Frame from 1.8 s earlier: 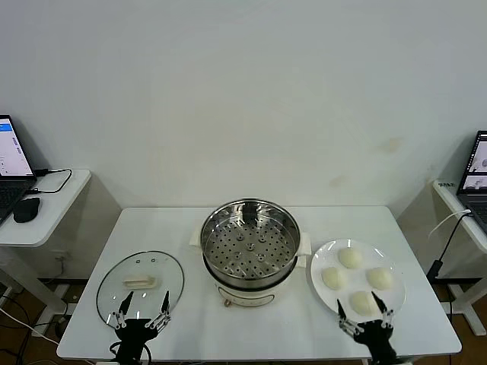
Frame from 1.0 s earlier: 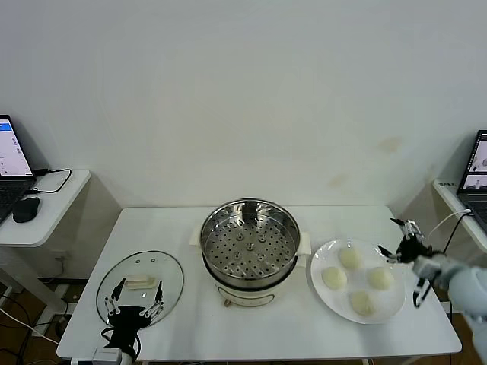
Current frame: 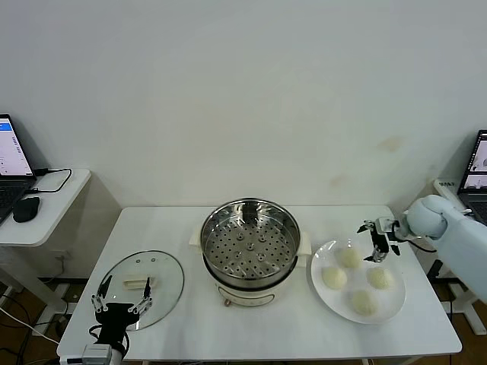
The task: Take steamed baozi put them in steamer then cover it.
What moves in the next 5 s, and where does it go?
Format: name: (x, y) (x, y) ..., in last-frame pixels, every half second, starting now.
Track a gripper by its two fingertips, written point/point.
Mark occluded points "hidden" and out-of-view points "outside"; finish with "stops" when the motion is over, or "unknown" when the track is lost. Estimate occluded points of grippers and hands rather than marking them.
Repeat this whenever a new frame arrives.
white baozi: (350, 257) (350, 257) (350, 257) (351, 257) (356, 247) (342, 209) (308, 196) (270, 209) (247, 218) (245, 222) (243, 221)
robot's left gripper: (112, 275)/(149, 277) (108, 275)/(145, 277) (106, 275)/(144, 276) (105, 275)/(143, 276) (105, 273)/(143, 274) (108, 271)/(146, 273) (101, 269)/(139, 270) (99, 270)/(137, 270) (99, 270)/(137, 270) (100, 269)/(138, 269) (102, 265)/(141, 266)
robot's right gripper: (358, 239)/(364, 265) (353, 245)/(360, 270) (348, 248)/(354, 269) (352, 251)/(356, 268) (359, 236)/(362, 252) (331, 184)/(335, 201) (264, 186)/(274, 202) (244, 210)/(258, 221) (241, 219)/(256, 227) (238, 211)/(261, 225) (277, 195)/(293, 221)

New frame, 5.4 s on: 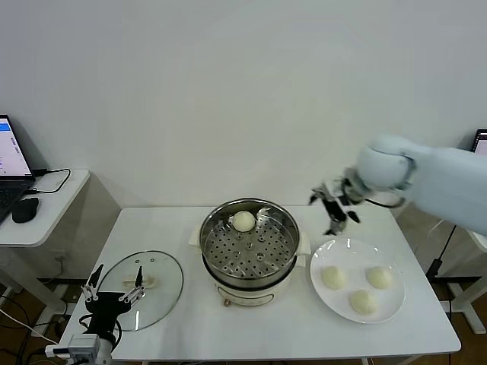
white baozi: (334, 278) (334, 278) (334, 278) (334, 278) (334, 278) (335, 276) (338, 254) (312, 220) (268, 217) (231, 231) (222, 240)
robot's left gripper: (103, 264)/(142, 265) (100, 264)/(138, 266) (97, 266)/(135, 267) (95, 267)/(134, 268) (96, 268)/(134, 268) (96, 267)/(135, 267) (103, 262)/(141, 263) (101, 258)/(139, 260) (94, 257)/(132, 257) stops
robot's right gripper: (333, 218)/(344, 248) (354, 247)/(364, 276) (350, 259)/(360, 287) (340, 264)/(349, 291) (335, 268)/(342, 290) (337, 270)/(341, 286) (344, 238)/(347, 255) (307, 200)/(308, 219) (256, 210)/(256, 229) (230, 229)/(231, 246) (227, 226)/(227, 251)

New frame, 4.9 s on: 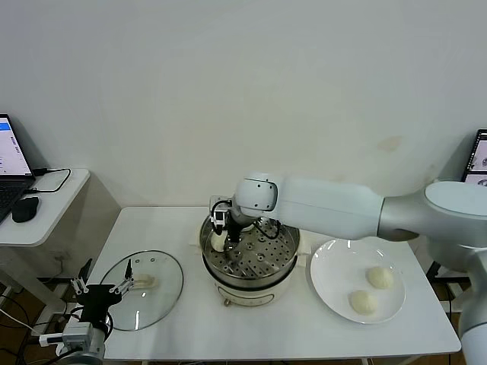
white baozi: (364, 303) (364, 303) (364, 303) (364, 303) (364, 303) (364, 303) (364, 296) (360, 269) (326, 212) (265, 226) (253, 247)
robot's right gripper: (226, 230)/(226, 251) (250, 210)/(253, 239) (322, 223)/(330, 253) (361, 256)/(373, 286) (366, 282)/(377, 312) (363, 290)/(372, 317) (362, 291)/(368, 310) (359, 249)/(363, 267) (308, 197)/(312, 217) (255, 224)/(267, 242) (239, 247)/(257, 257)

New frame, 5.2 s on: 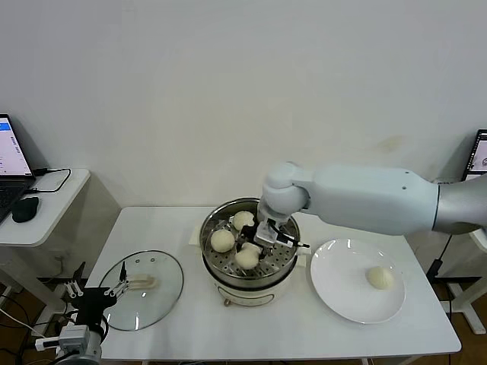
white baozi: (380, 278) (380, 278) (380, 278) (380, 278) (380, 278) (380, 278) (380, 277) (373, 271) (337, 245) (301, 218) (274, 212)
robot's left gripper: (85, 261)/(125, 260) (85, 260)/(124, 260) (85, 255)/(124, 255) (92, 253)/(130, 255) (90, 257)/(129, 258) (88, 259)/(127, 261) (89, 260)/(128, 261) (88, 260)/(128, 261) (90, 256)/(129, 258) (89, 255)/(128, 257) (86, 255)/(125, 256)
robot's right gripper: (240, 255)/(259, 263) (236, 246)/(265, 257) (270, 209)/(290, 234) (342, 220)/(352, 250) (376, 245)/(385, 273) (384, 260)/(393, 288) (380, 267)/(388, 290) (380, 269)/(385, 284) (367, 236)/(371, 253) (306, 189)/(309, 207) (272, 208)/(275, 226)

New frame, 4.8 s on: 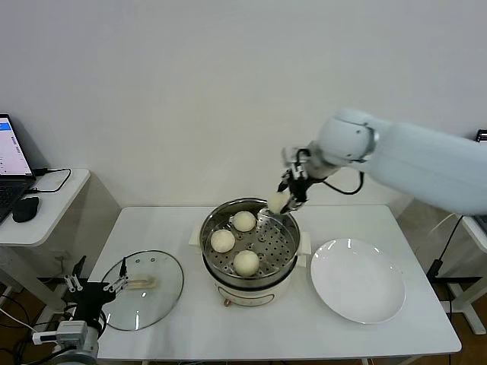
white baozi: (279, 202) (266, 227) (266, 237) stops
robot's left gripper: (86, 255)/(125, 256) (86, 255)/(125, 256) (85, 257)/(124, 257) (86, 257)/(125, 257) (88, 258)/(127, 259) (94, 262)/(132, 263) (86, 257)/(119, 269) (110, 271)/(123, 289) (130, 269)/(137, 287) (135, 257)/(140, 275) (135, 255)/(138, 268)
robot's right gripper: (278, 197)/(281, 215) (268, 221)/(271, 238) (266, 230)/(269, 247) (267, 215)/(272, 243) (279, 194)/(274, 224) (303, 173)/(280, 198) (382, 232)/(350, 240) (420, 270)/(385, 269) (431, 288)/(394, 284) (433, 294)/(395, 289) (429, 296)/(393, 292)

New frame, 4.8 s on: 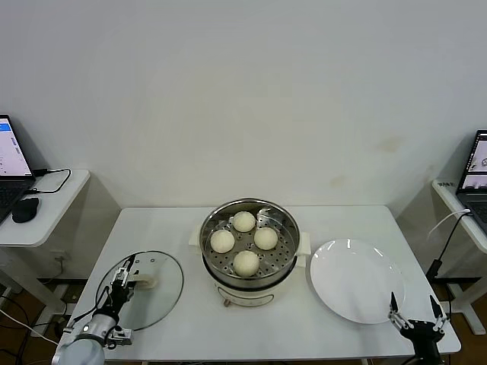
glass lid with cream handle: (140, 290) (139, 288) (126, 281) (156, 266) (187, 250) (218, 235) (232, 236) (245, 237) (251, 238) stops
robot's left gripper: (135, 253)/(139, 270) (137, 258)/(139, 265) (124, 252)/(124, 254) (110, 218)/(112, 220) (162, 204)/(163, 206) (213, 201)/(214, 203) (241, 202)/(241, 204) (250, 204)/(250, 206) (251, 206)/(252, 209) (249, 205)/(250, 215) (234, 209)/(244, 232)
robot's right gripper: (430, 296)/(394, 292) (428, 297)/(391, 293) (424, 295)/(387, 292) (414, 294)/(378, 293) (403, 294)/(367, 294) (393, 294)/(358, 295) (385, 294)/(351, 297) (383, 296)/(349, 299) (380, 297)/(347, 300) (377, 297)/(344, 300) (375, 299)/(342, 303)

